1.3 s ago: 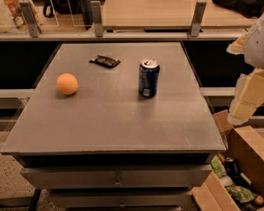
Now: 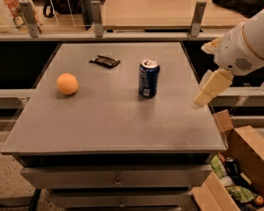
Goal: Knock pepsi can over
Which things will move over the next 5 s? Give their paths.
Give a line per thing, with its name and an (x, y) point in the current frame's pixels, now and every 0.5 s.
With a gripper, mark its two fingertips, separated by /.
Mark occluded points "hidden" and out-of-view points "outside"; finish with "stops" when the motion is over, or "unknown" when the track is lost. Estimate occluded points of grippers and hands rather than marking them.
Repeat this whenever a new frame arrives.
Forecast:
blue pepsi can: (148, 78) (148, 78) (148, 78) (148, 78) (148, 78) (146, 77) (142, 72) (138, 67) (143, 73) (161, 80) (169, 87)
robot gripper: (193, 105)/(202, 48) (179, 98)/(189, 48) (167, 96)/(178, 52) (158, 98)/(166, 58) (145, 98)/(152, 64) (139, 88)/(145, 66) (133, 80)/(136, 63) (130, 79)/(134, 63) (138, 87)/(141, 70) (160, 94)/(160, 76) (168, 101)/(168, 82)

